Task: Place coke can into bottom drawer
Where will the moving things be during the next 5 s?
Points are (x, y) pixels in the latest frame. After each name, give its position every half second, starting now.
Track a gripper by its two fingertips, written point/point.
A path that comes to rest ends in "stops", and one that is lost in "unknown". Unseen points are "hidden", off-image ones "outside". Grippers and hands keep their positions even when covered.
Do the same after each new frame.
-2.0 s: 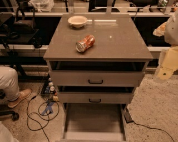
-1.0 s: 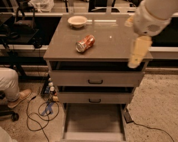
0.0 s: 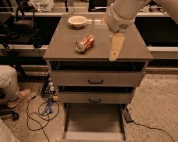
red coke can: (85, 44) (85, 44) (85, 44) (85, 44) (85, 44) (85, 44) (85, 44) (85, 43) (85, 41) (98, 47) (110, 52)
robot gripper: (112, 59)/(101, 22) (108, 53)/(97, 19) (104, 50)/(93, 19) (99, 50)/(87, 22) (94, 49)/(81, 21) (91, 49)/(77, 23) (89, 50)/(75, 26) (88, 49)/(78, 32) (86, 45)/(80, 35) (99, 52)/(94, 40) (110, 57)/(107, 46)

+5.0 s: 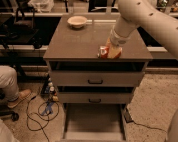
red coke can: (110, 52) (111, 51) (116, 52) (116, 48) (115, 44) (114, 55) (117, 70) (113, 81) (113, 81) (112, 97) (109, 111)
robot gripper: (110, 57)/(107, 46) (111, 56)/(107, 46) (115, 59)/(112, 48) (116, 54)/(113, 42) (117, 50)/(113, 37) (117, 59)/(114, 47) (119, 74)/(116, 64) (115, 83)/(112, 74) (115, 83)/(112, 74) (112, 100)/(110, 91) (109, 112)/(108, 106)

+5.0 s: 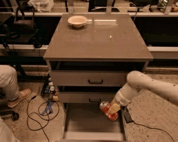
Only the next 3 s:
red coke can: (109, 111) (106, 120) (105, 124) stops
robot gripper: (109, 112)/(108, 106) (105, 122)/(105, 117) (104, 125)/(104, 121) (104, 125)/(104, 120) (103, 124)/(103, 120) (104, 124)/(104, 119) (102, 125)/(102, 118)

